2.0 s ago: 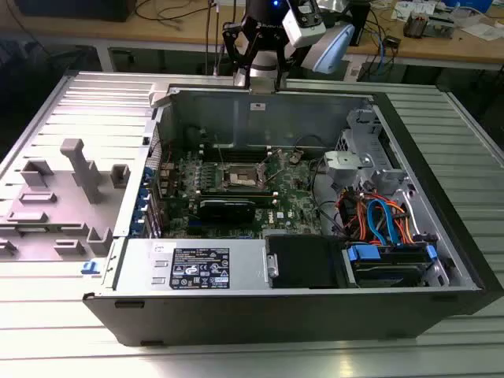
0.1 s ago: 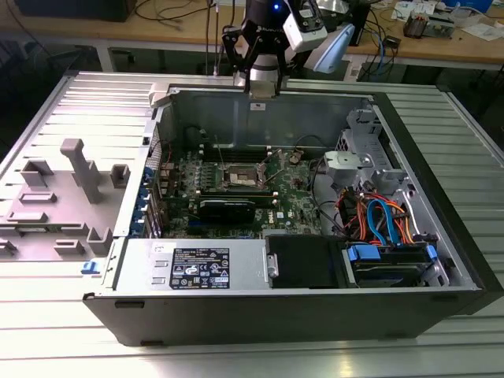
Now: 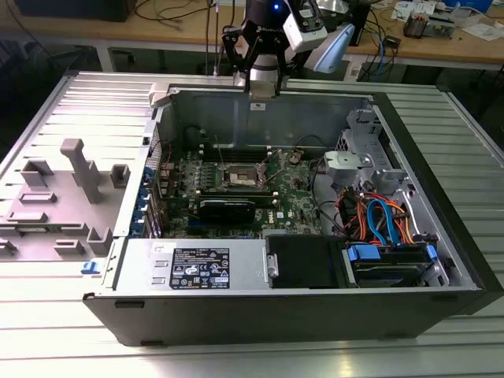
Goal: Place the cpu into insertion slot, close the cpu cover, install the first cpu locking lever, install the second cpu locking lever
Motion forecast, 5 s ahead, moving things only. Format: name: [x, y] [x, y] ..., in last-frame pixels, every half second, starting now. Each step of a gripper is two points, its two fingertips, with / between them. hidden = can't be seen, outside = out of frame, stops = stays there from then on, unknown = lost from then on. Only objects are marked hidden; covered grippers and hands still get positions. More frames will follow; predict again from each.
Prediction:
gripper: [275, 91]/[249, 89] [275, 91]/[249, 89] [275, 91]/[249, 90] [274, 92]/[248, 90] [272, 94]/[246, 92] [271, 96]/[245, 95] [271, 96]/[245, 95] [271, 97]/[245, 95] stops

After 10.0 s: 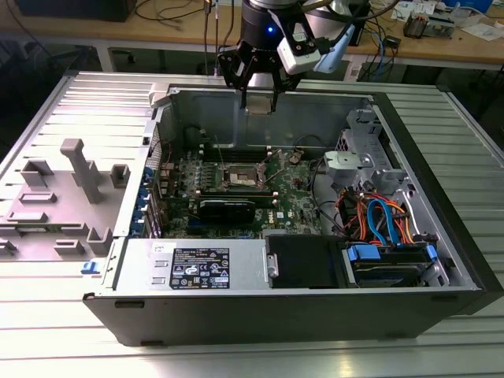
square silver CPU: [258, 105] [258, 105] [257, 107] [255, 112] [252, 116] [250, 121] [249, 124] [249, 126] stops
gripper: [271, 107]/[245, 105] [271, 107]/[245, 105] [271, 107]/[245, 105] [268, 110]/[243, 109] [266, 116]/[241, 115] [262, 122]/[237, 122] [260, 127]/[236, 127] stops

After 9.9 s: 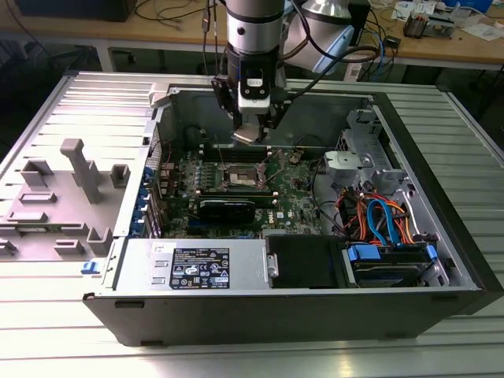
square silver CPU: [247, 133] [247, 134] [247, 135] [247, 135] [247, 137] [247, 139] [247, 141] stops
gripper: [260, 138]/[239, 129] [260, 139]/[240, 130] [260, 140]/[241, 130] [260, 140]/[241, 130] [261, 143]/[241, 133] [260, 147]/[242, 136] [259, 148]/[242, 136] [258, 150]/[243, 137] [257, 151]/[244, 137] stops

